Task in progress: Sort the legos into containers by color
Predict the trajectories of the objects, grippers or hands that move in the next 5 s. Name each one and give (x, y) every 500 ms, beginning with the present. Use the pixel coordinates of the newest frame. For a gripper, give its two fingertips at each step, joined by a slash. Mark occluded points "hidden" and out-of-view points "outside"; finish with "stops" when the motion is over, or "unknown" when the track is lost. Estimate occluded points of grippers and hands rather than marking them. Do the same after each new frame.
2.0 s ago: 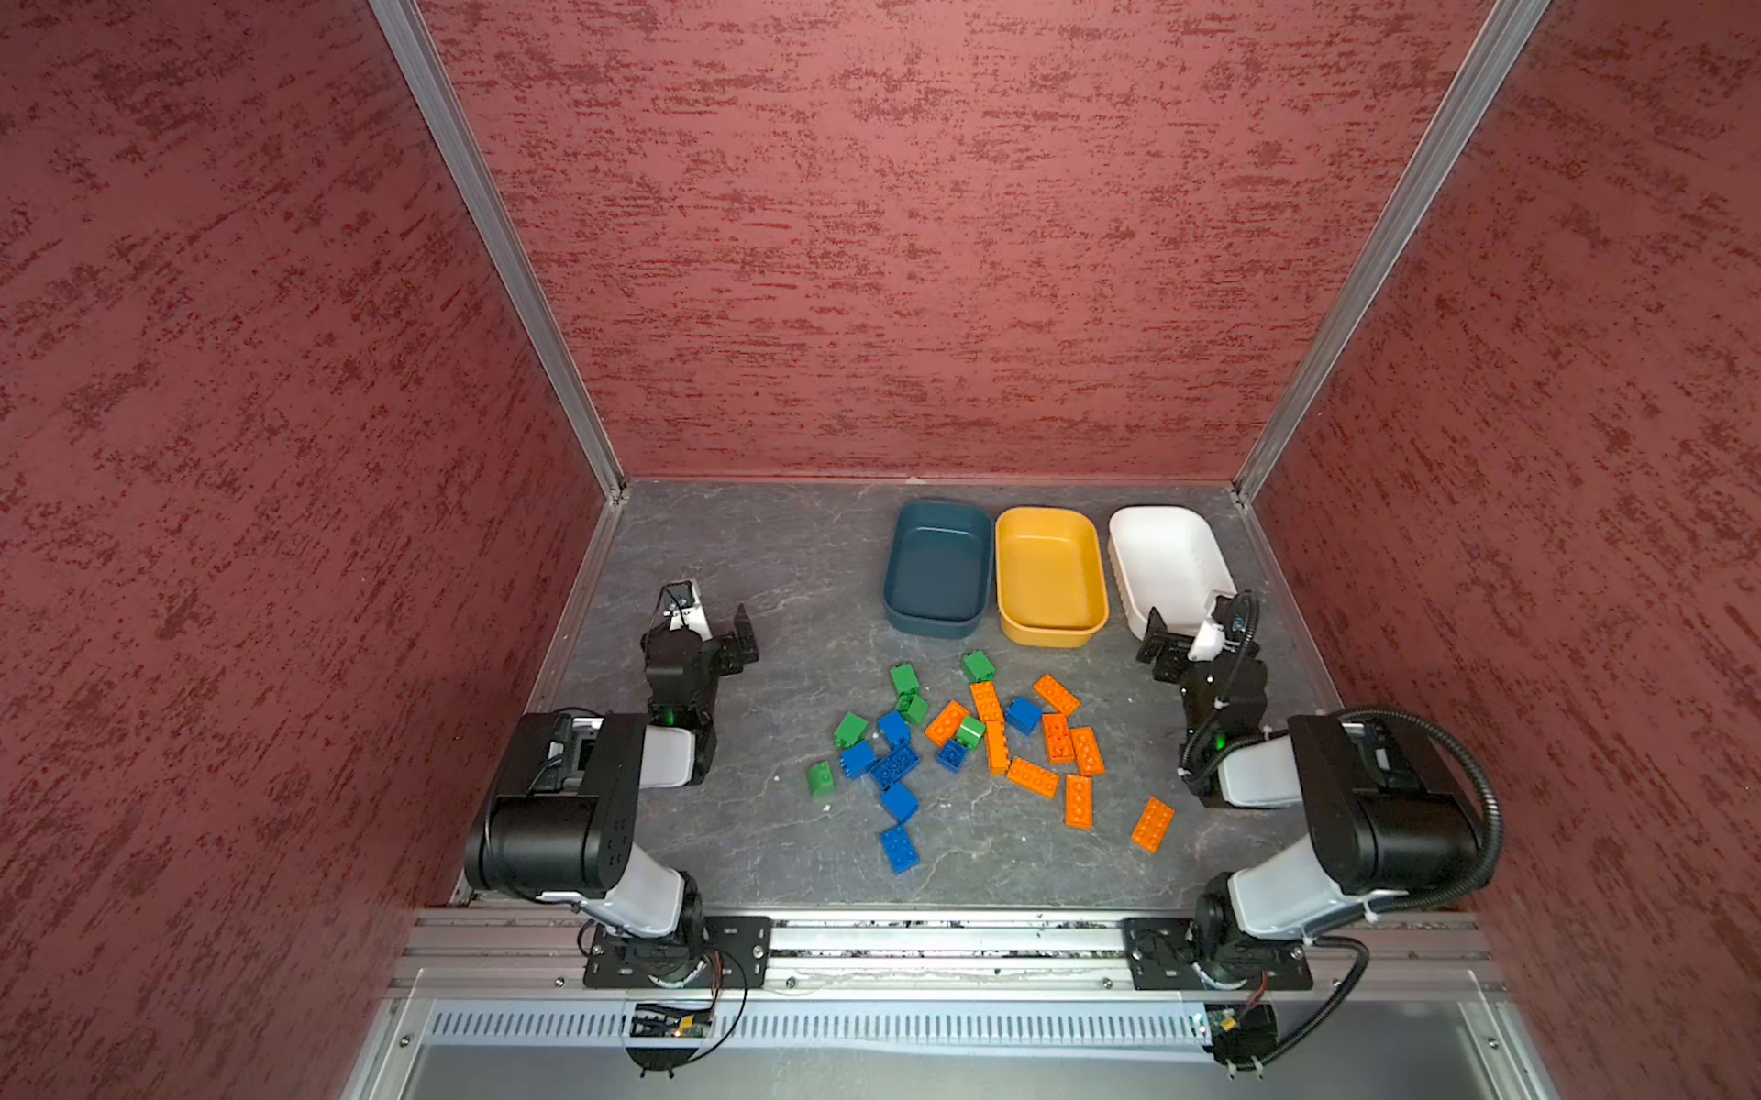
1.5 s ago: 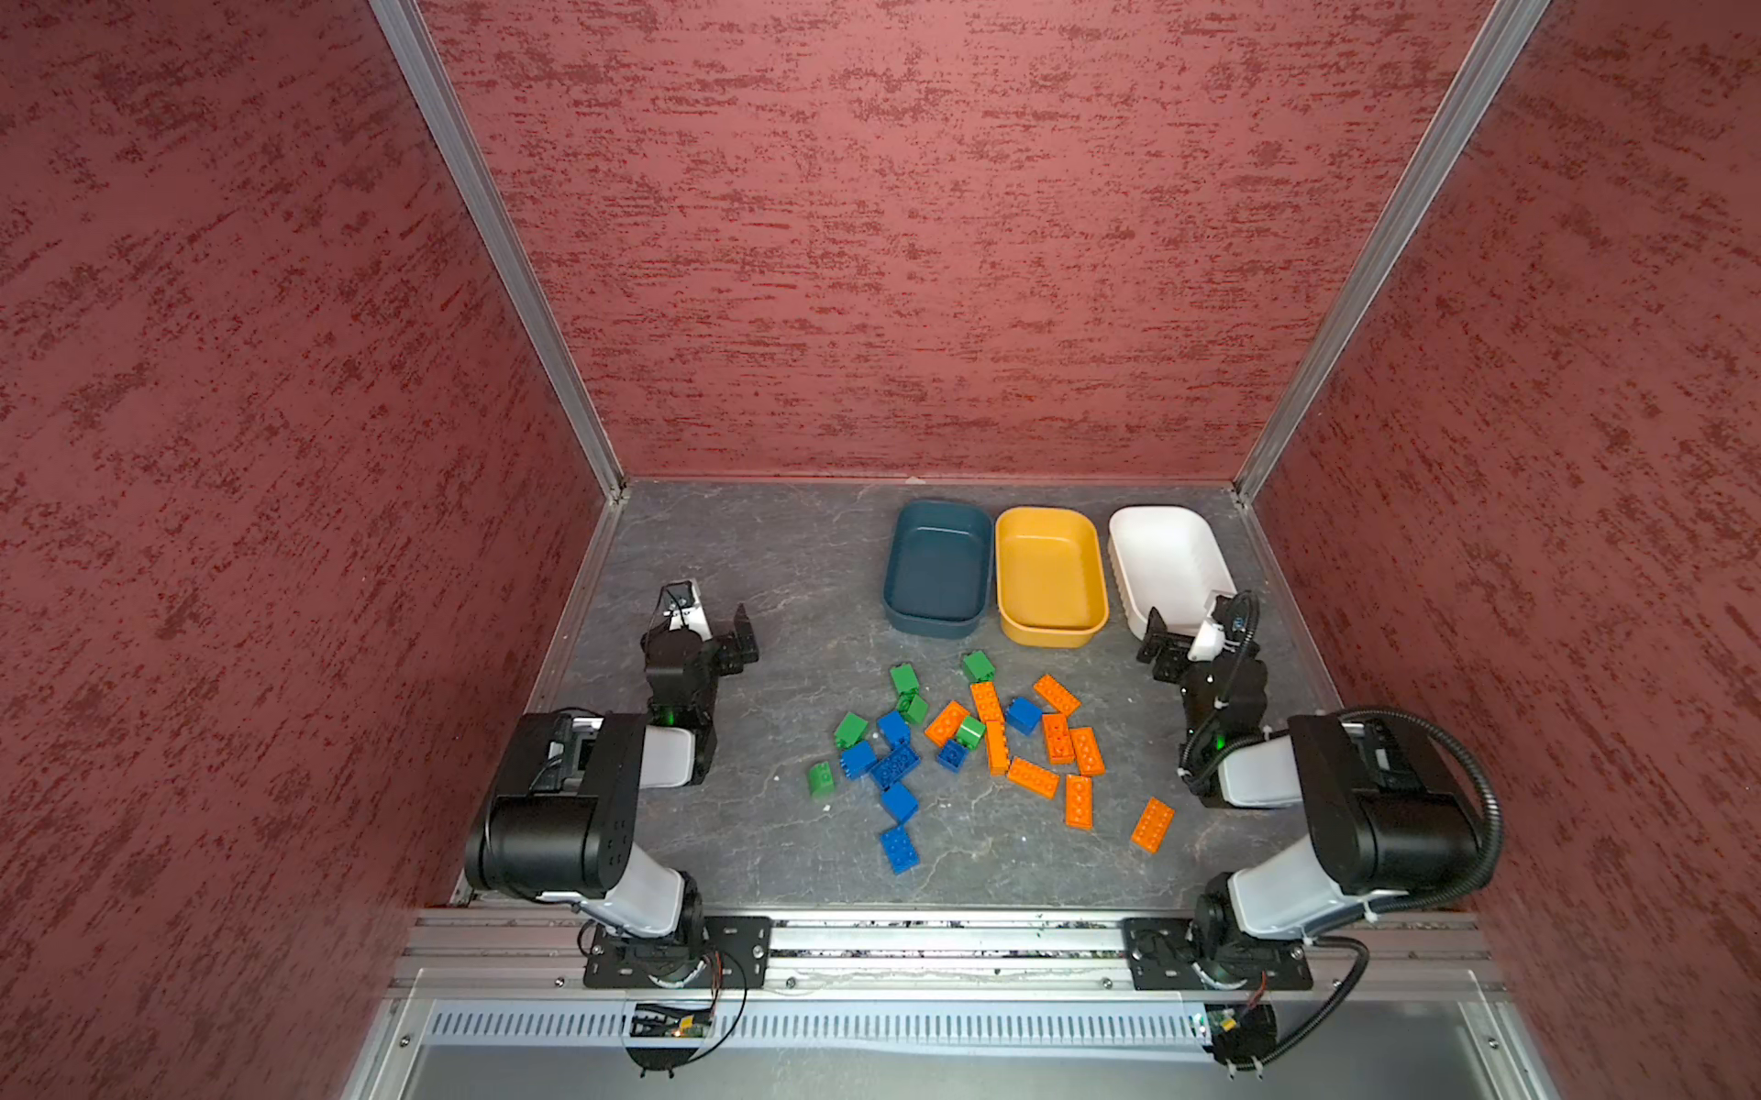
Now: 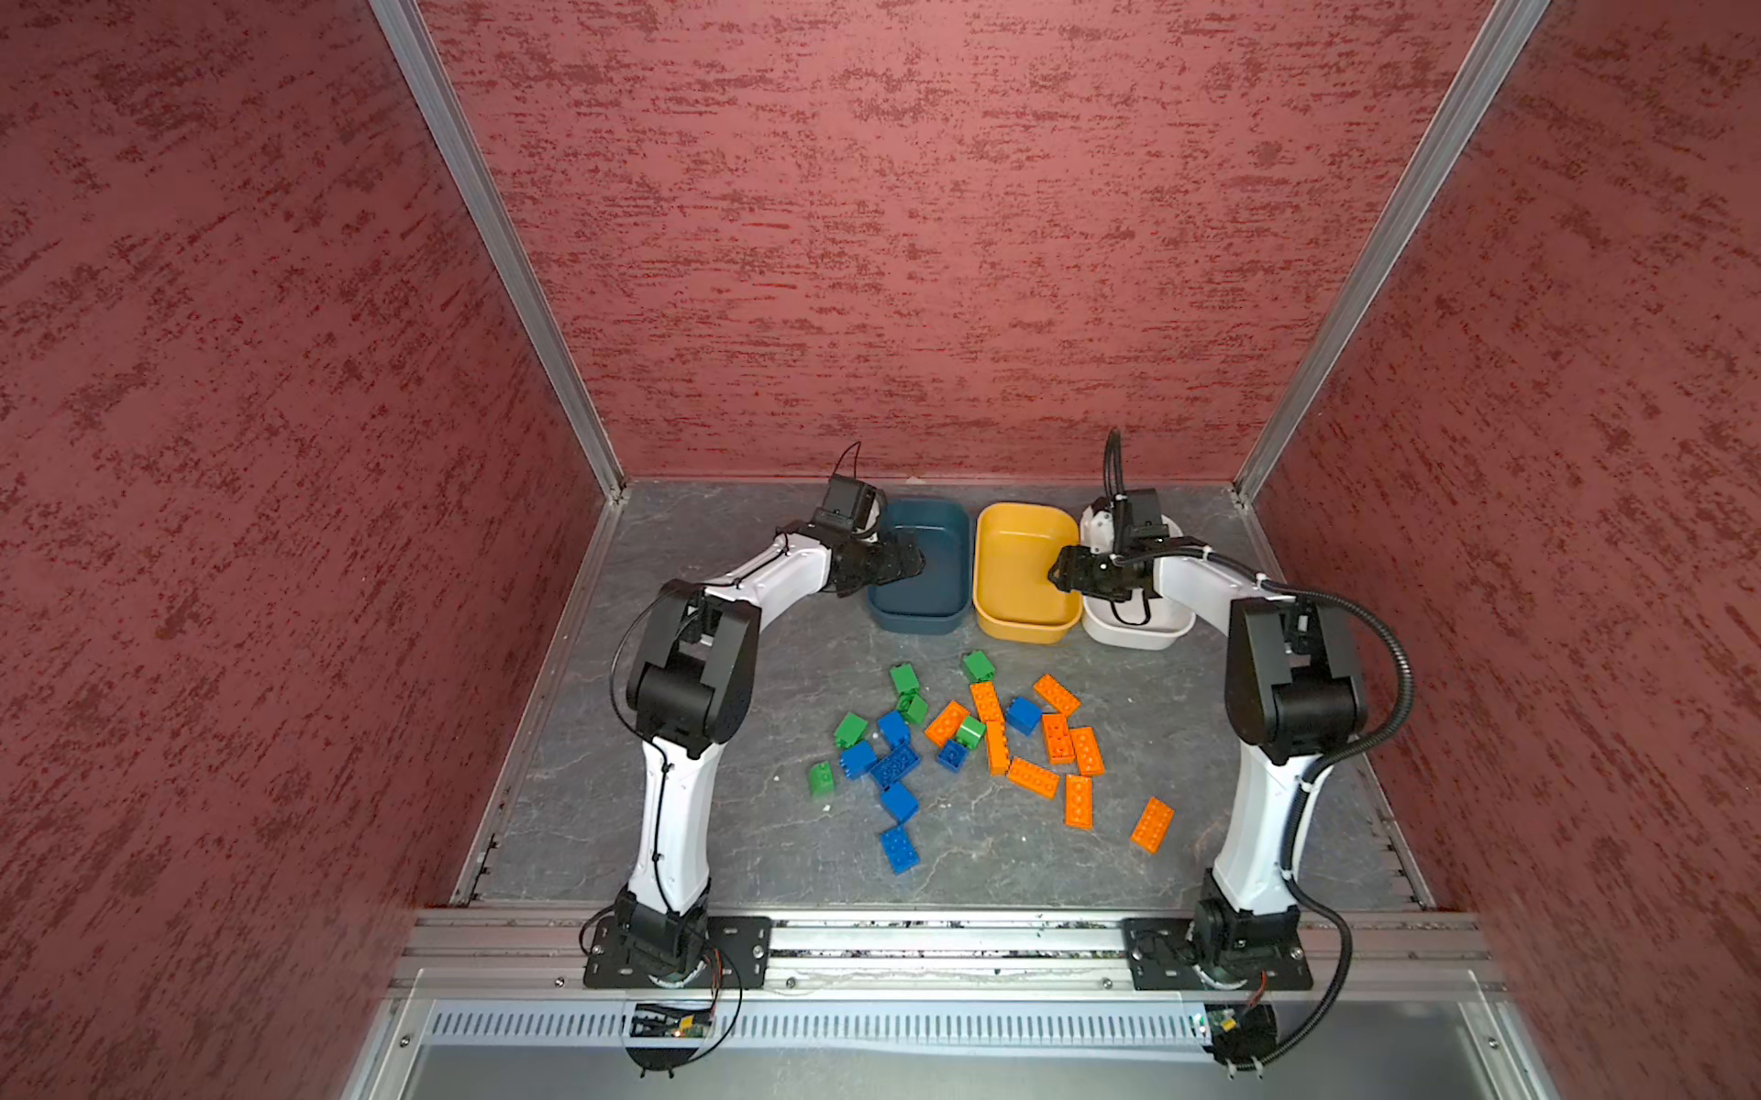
dark teal container: (919, 564) (882, 566) (850, 566) stops
yellow container: (1026, 572) (987, 573) (955, 569) stops
white container: (1136, 577) (1096, 574) (1062, 566) stops
orange lego brick: (1150, 825) (1150, 825) (1150, 825) (1150, 825) (1150, 825) (1150, 825) (1150, 830) (1126, 748) hidden (1034, 558) (1033, 558)
robot's left gripper: (872, 577)/(923, 561) (820, 599)/(872, 580) (798, 593)/(853, 577) (776, 583)/(835, 567) (808, 589)/(871, 577) (800, 580)/(864, 568) (800, 581)/(864, 569) (808, 576)/(872, 566) (845, 585)/(909, 582) (851, 609)/(916, 609) (931, 629)/(989, 654)
robot's right gripper: (1051, 575)/(1084, 582) (995, 579)/(1030, 582) (978, 575)/(1023, 580) (1041, 590)/(1103, 605) (1116, 741)/(1182, 782) (1127, 797)/(1183, 837) (1140, 820)/(1171, 841) (1124, 758)/(1146, 771) (1073, 552)/(1092, 560) (1040, 535)/(1075, 541) (1075, 619)/(1129, 627)

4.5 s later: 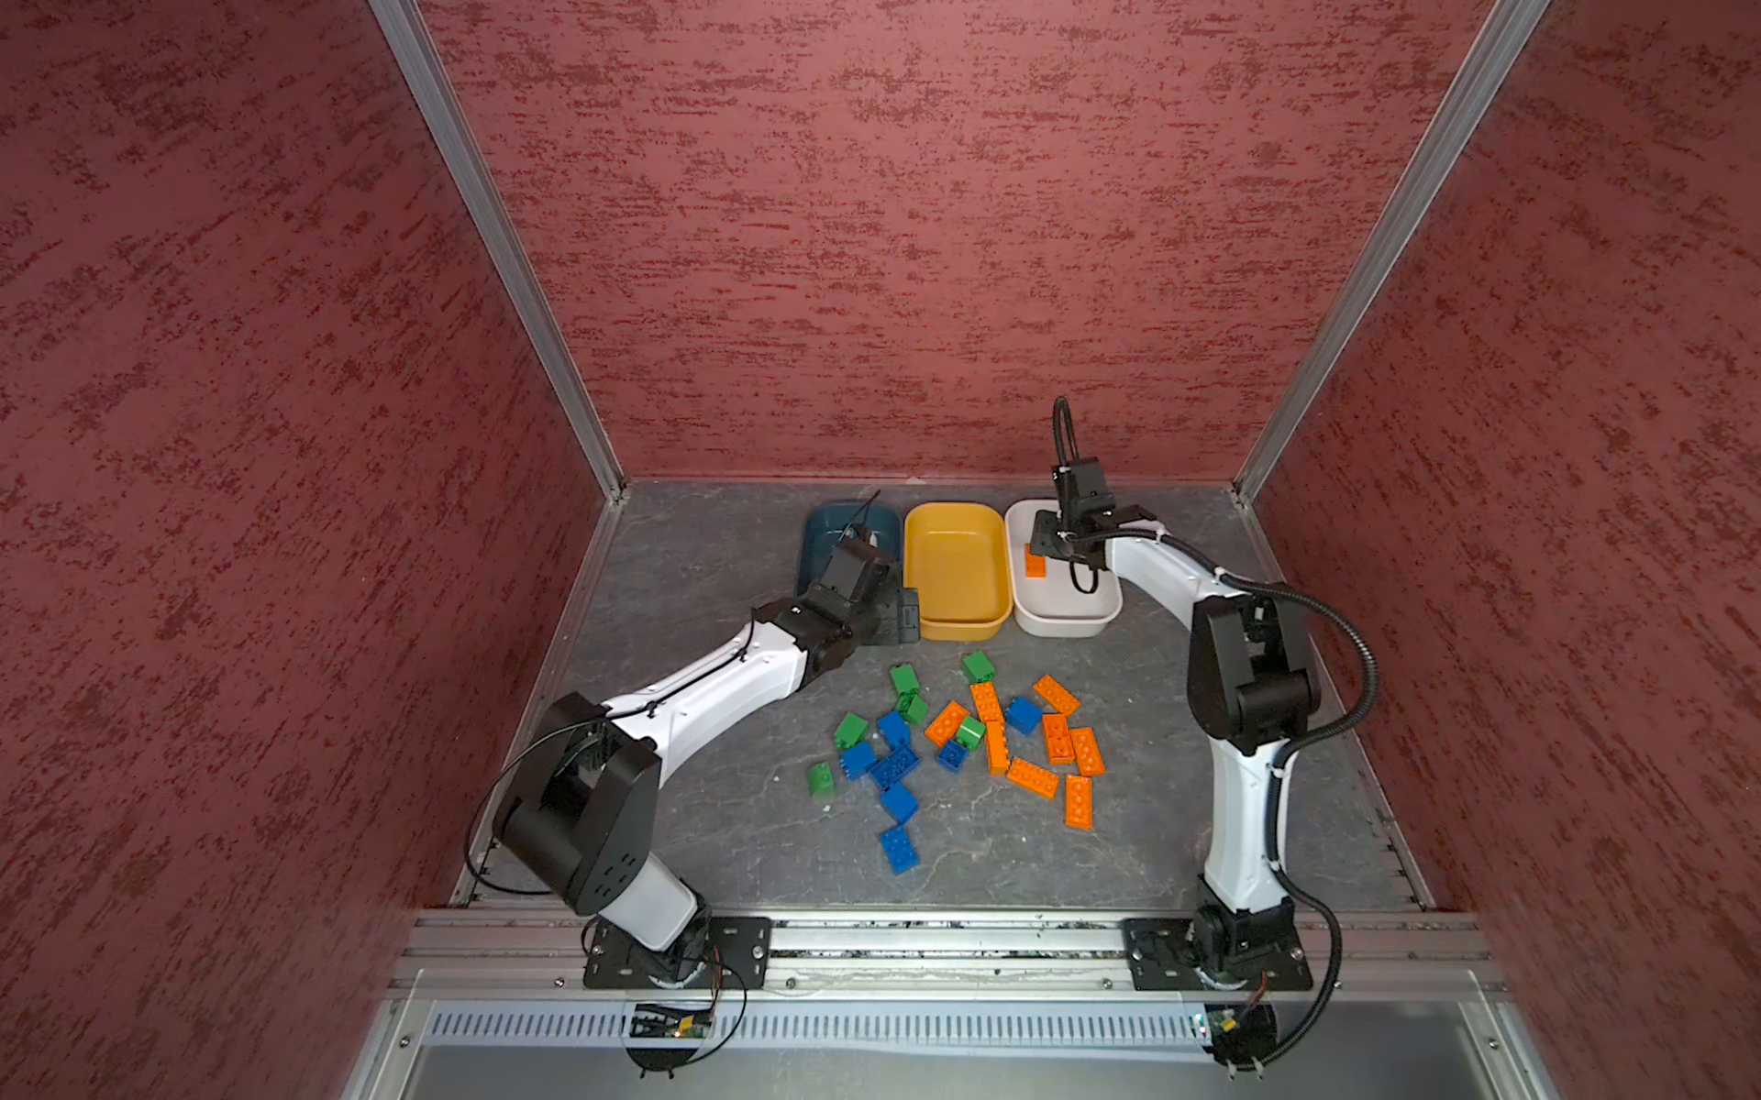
orange lego brick: (1087, 751) (1087, 751) (1087, 751) (1087, 751) hidden hidden hidden (1059, 583) hidden (1059, 583) (1059, 583)
robot's left gripper: (849, 608)/(914, 608) (924, 626)/(983, 649) (969, 636)/(1020, 672) (957, 626)/(1009, 663) (956, 625)/(1008, 662) (953, 625)/(1005, 661) (925, 623)/(983, 655) (912, 628)/(971, 657) (911, 625)/(973, 646) (930, 654)/(993, 665) (939, 660)/(989, 667)
robot's right gripper: (1041, 534)/(1074, 540) (1071, 607)/(1125, 615) (1087, 745)/(1128, 754) (1073, 769)/(1108, 774) (1078, 760)/(1104, 760) (1075, 682)/(1097, 683) (1050, 568)/(1070, 569) (1045, 574)/(1084, 572) (1029, 594)/(1093, 598) (1068, 602)/(1129, 625) (1070, 598)/(1131, 621)

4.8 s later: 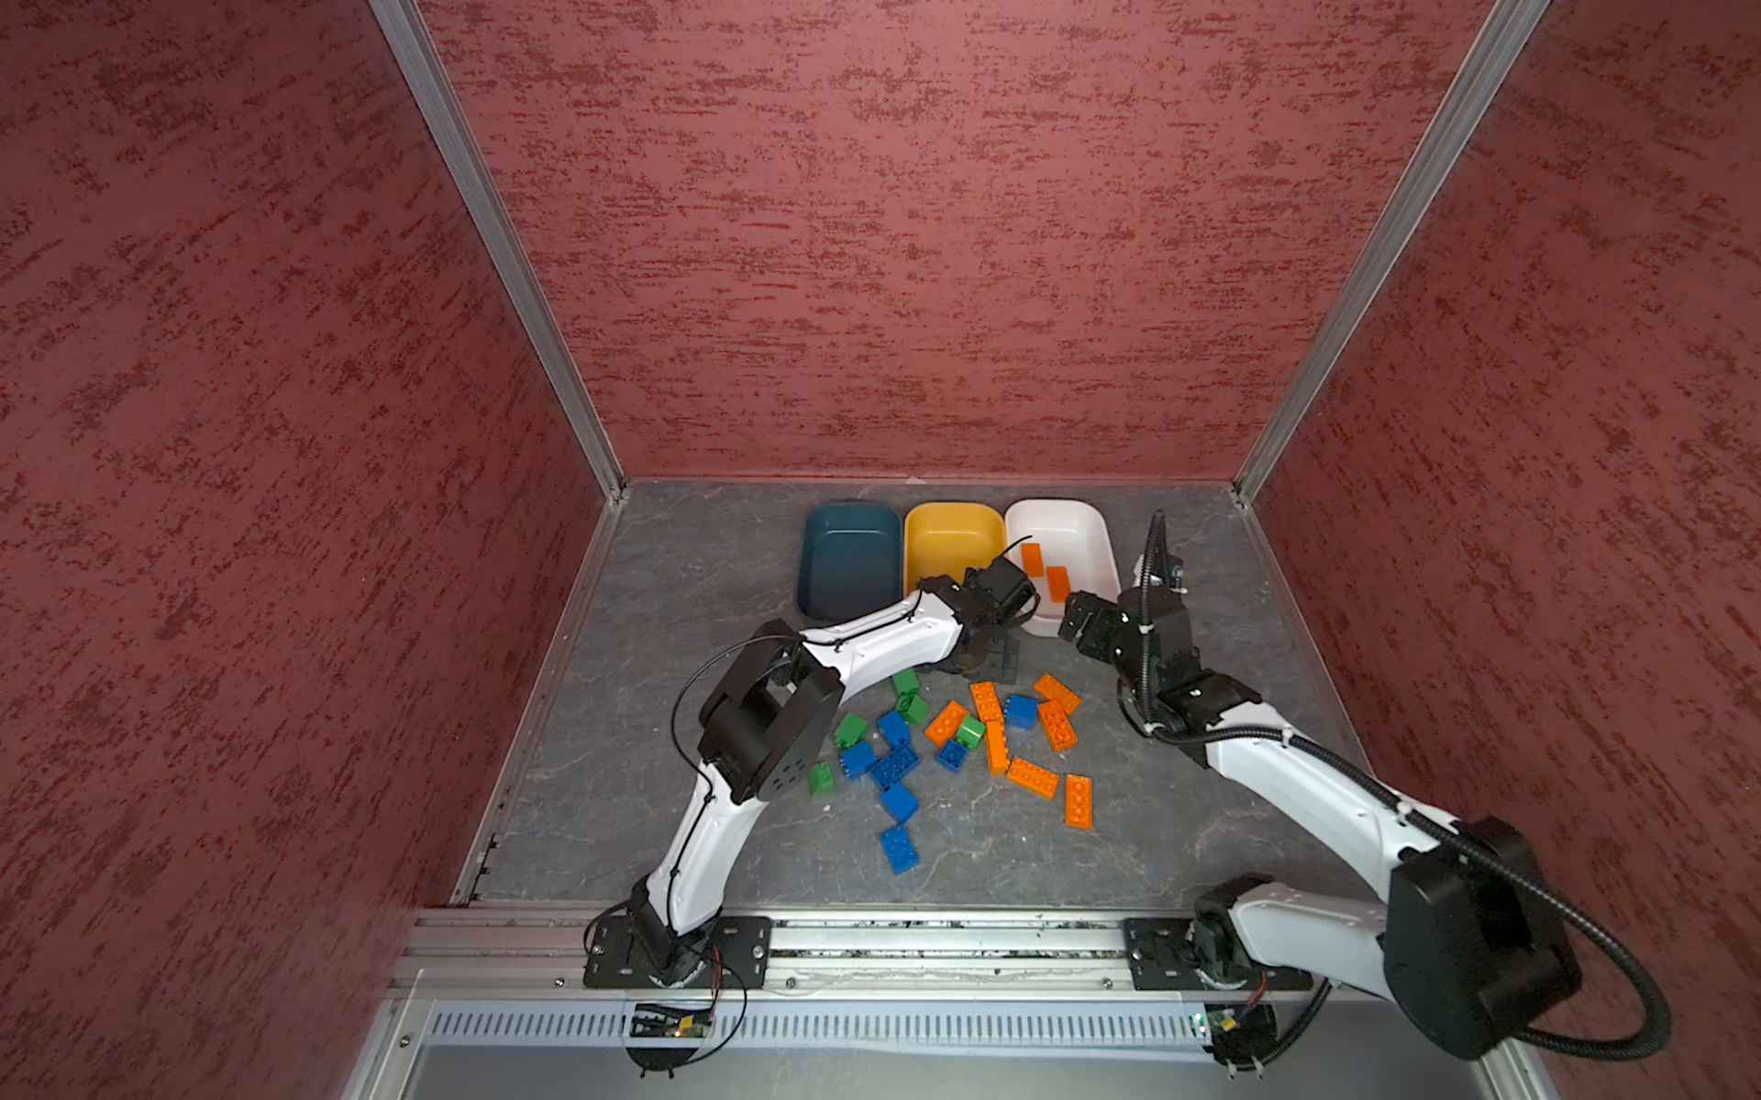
robot's left gripper: (940, 659)/(999, 668) (944, 666)/(979, 670) (933, 669)/(972, 675) (935, 664)/(962, 667) (944, 654)/(965, 659) (963, 562)/(983, 566) (944, 577)/(995, 589) (877, 663)/(938, 662) (889, 676)/(919, 671) (897, 665)/(917, 664) (932, 567)/(952, 567)
robot's right gripper: (1070, 598)/(1131, 621) (1068, 600)/(1129, 623) (1060, 600)/(1121, 622) (1056, 601)/(1116, 623) (1052, 604)/(1111, 624) (1046, 604)/(1104, 623) (1045, 604)/(1104, 623) (1034, 609)/(1091, 626) (1029, 610)/(1085, 625) (1042, 663)/(1093, 675) (1060, 719)/(1101, 731)

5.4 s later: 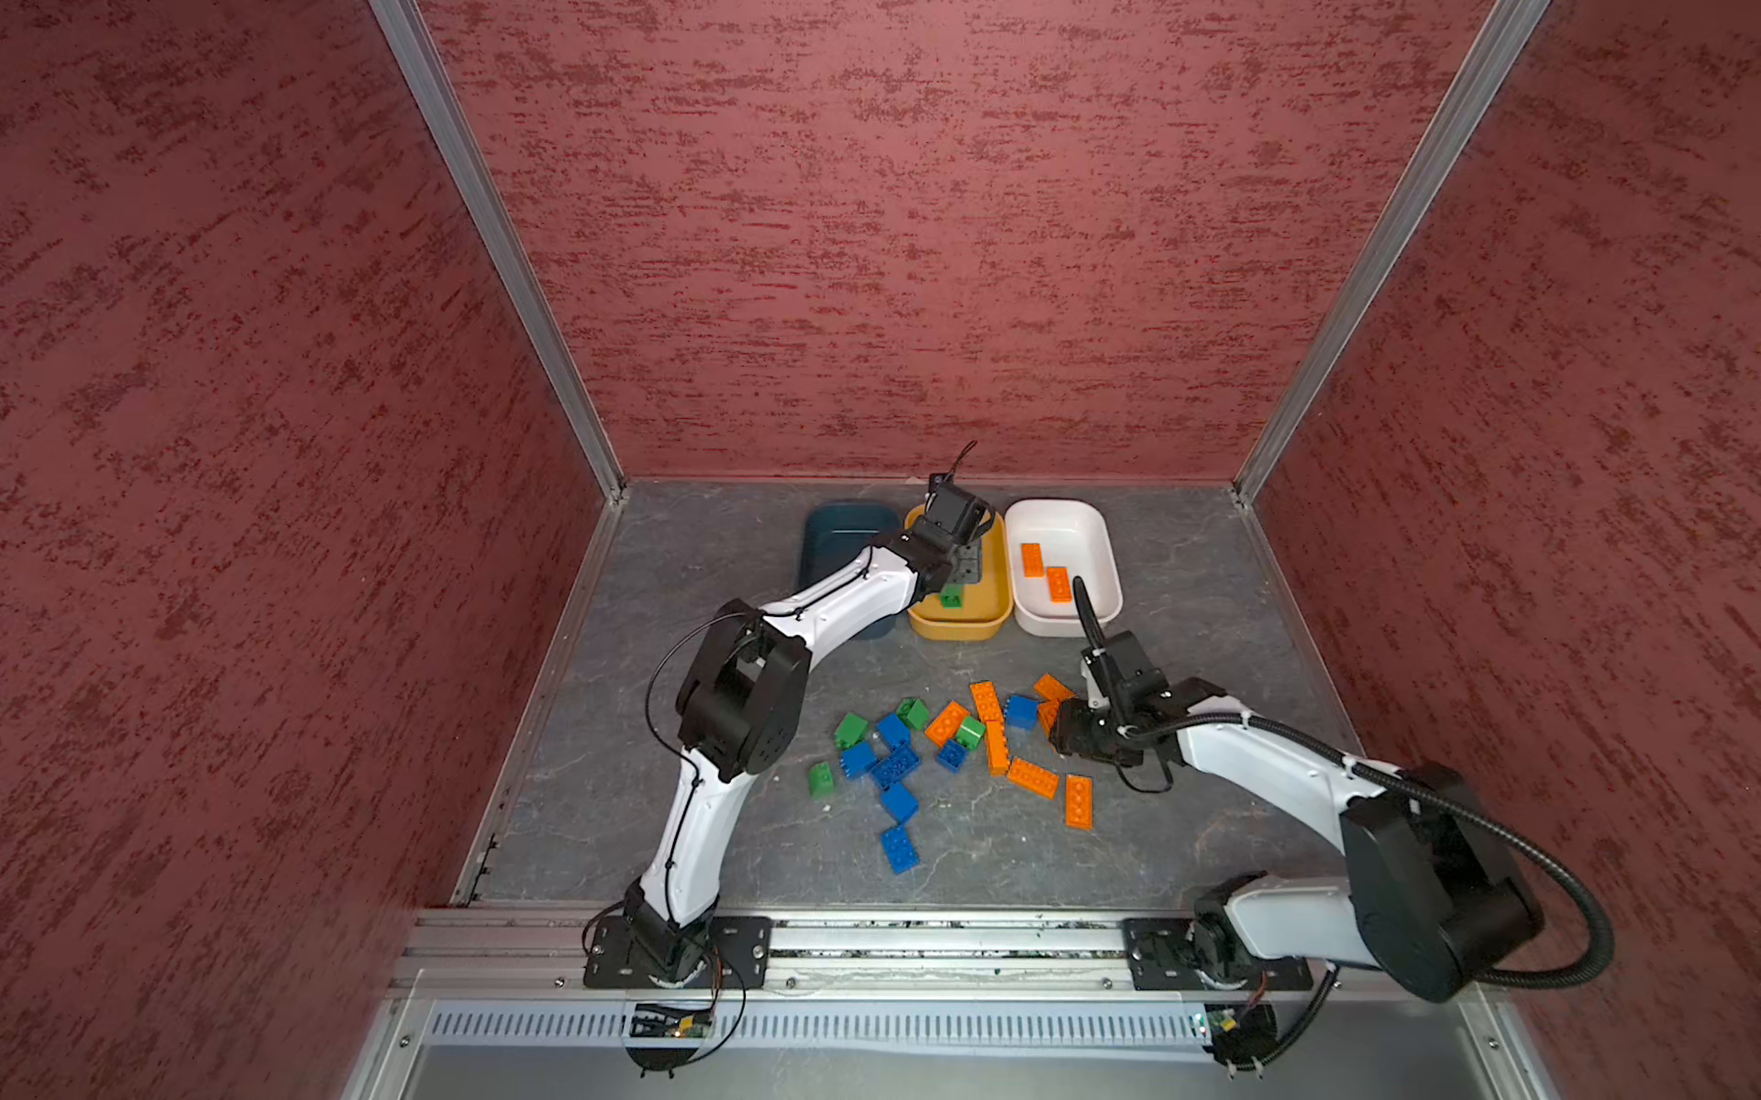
orange lego brick: (1057, 726) (1057, 726) hidden (1064, 627) (1062, 556) (1059, 568) stops
robot's left gripper: (932, 554)/(971, 554) (923, 563)/(984, 563) (922, 571)/(984, 571) (921, 574)/(984, 574) (911, 592)/(975, 595) stops
robot's right gripper: (1049, 738)/(1084, 746) (1042, 737)/(1073, 739) (1052, 732)/(1074, 732) (1071, 624)/(1092, 626) (1052, 566)/(1071, 569) (1062, 571)/(1094, 575) (1068, 628)/(1107, 633) (1044, 688)/(1087, 687) (1038, 701)/(1076, 697) (1042, 702)/(1076, 696) (1047, 712)/(1088, 706)

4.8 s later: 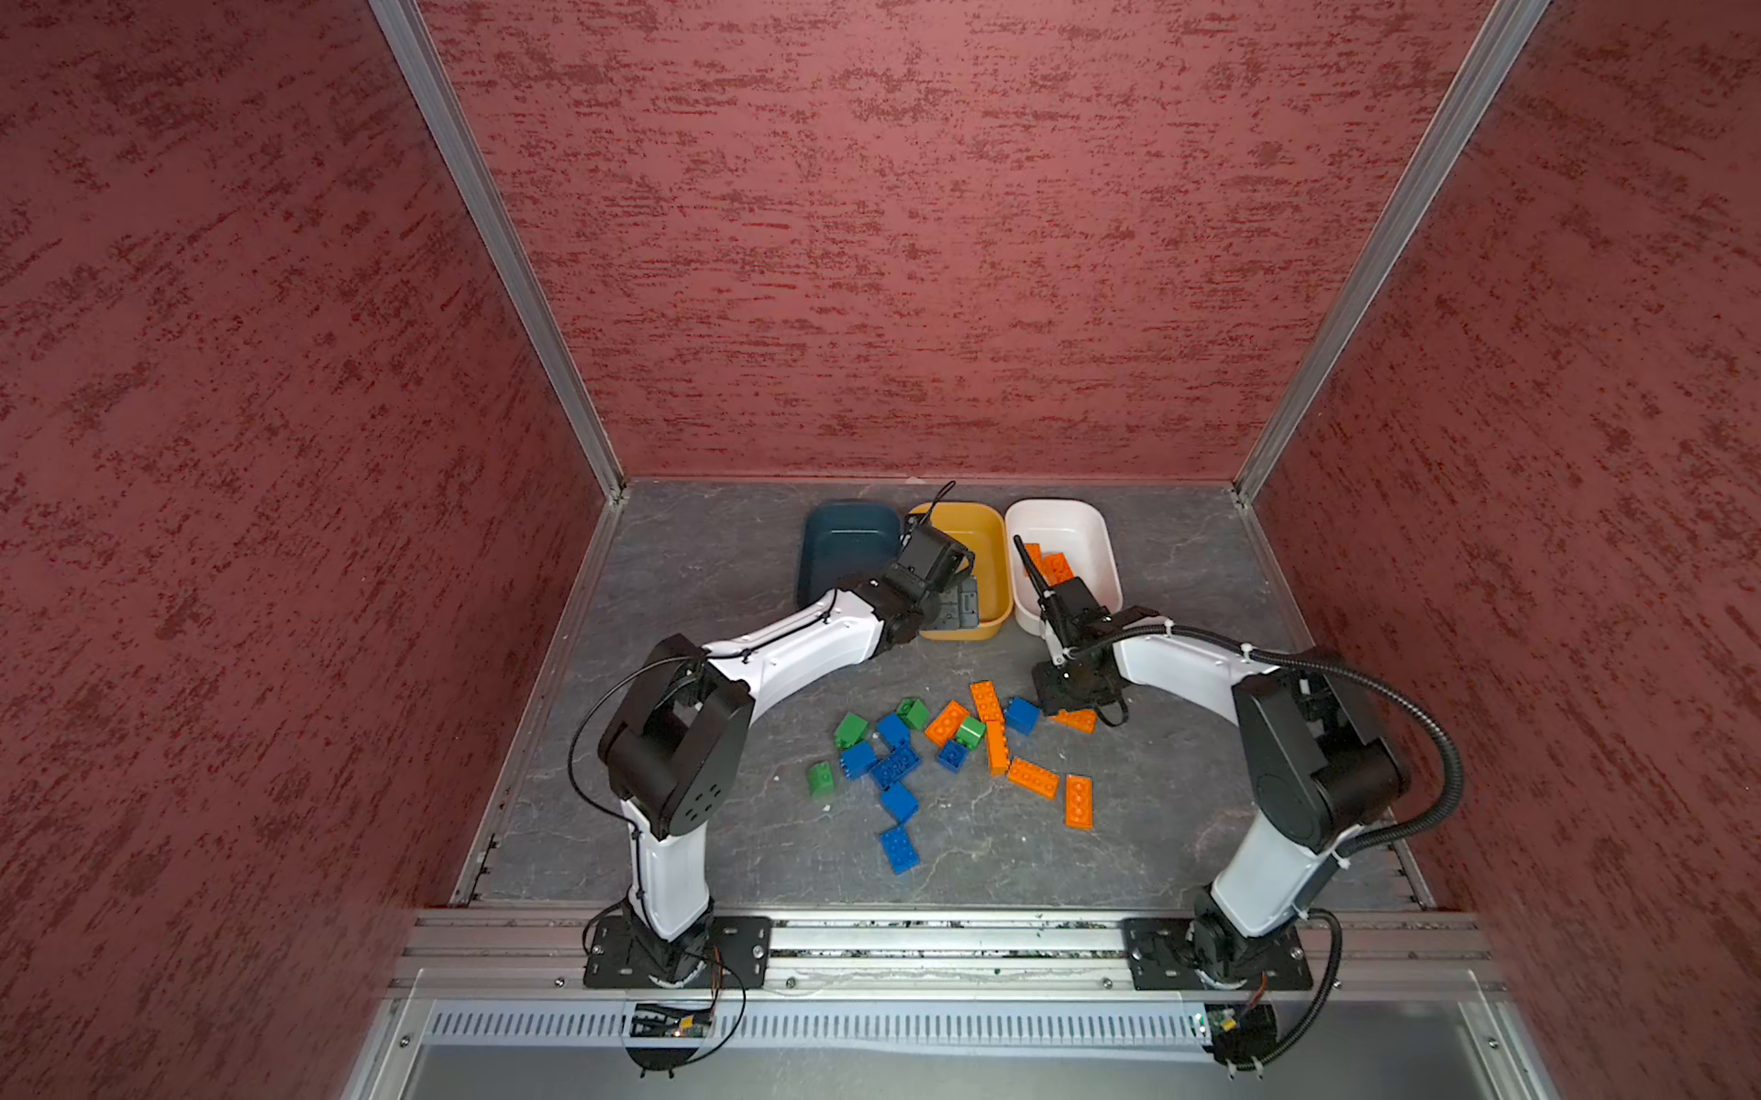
orange lego brick: (1070, 718) (1073, 720) hidden (1070, 720) hidden hidden hidden (1043, 605) stops
robot's right gripper: (1043, 704)/(1078, 697) (1046, 700)/(1111, 703) (1047, 718)/(1110, 730) (1051, 706)/(1105, 724) (1055, 715)/(1098, 728) (1053, 634)/(1096, 643) (1037, 565)/(1077, 569) (1035, 569)/(1082, 571) (1051, 577)/(1085, 577) (1062, 566)/(1083, 565) (1059, 542)/(1099, 537)

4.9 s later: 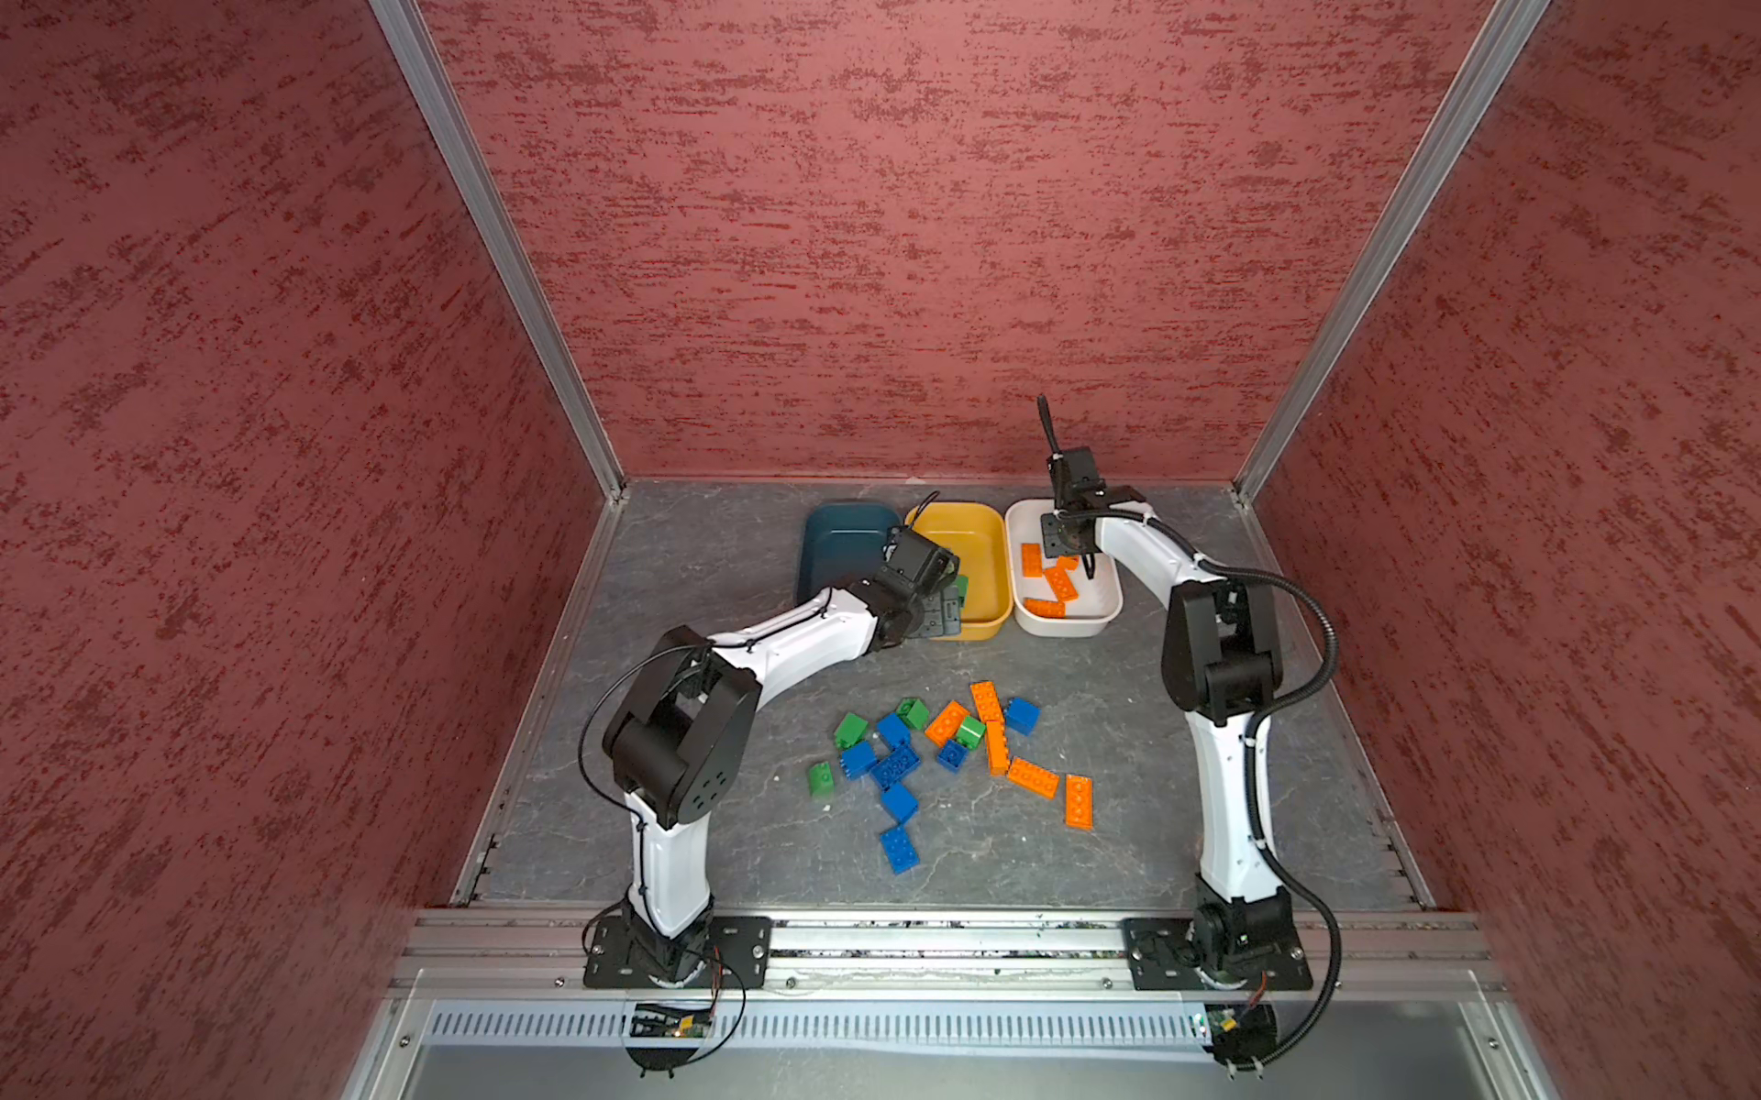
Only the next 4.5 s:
blue lego brick: (1021, 715) (1021, 715) (1021, 715) hidden hidden hidden hidden hidden (845, 558) (845, 558)
robot's left gripper: (886, 614)/(948, 610) (897, 619)/(961, 627) (962, 678)/(1010, 710) (1012, 686)/(1042, 712) (1002, 700)/(1029, 723) (987, 691)/(1010, 707) (913, 575)/(940, 582) (839, 550)/(873, 548) (860, 591)/(921, 607) (876, 693)/(913, 728)
robot's right gripper: (1061, 539)/(1095, 535) (1049, 544)/(1110, 542) (1090, 578)/(1151, 595) (1143, 588)/(1202, 621) (1141, 593)/(1201, 626) (1120, 594)/(1180, 622) (1032, 617)/(1088, 627) (1015, 614)/(1072, 623) (1007, 632)/(1063, 635) (1007, 632)/(1064, 632)

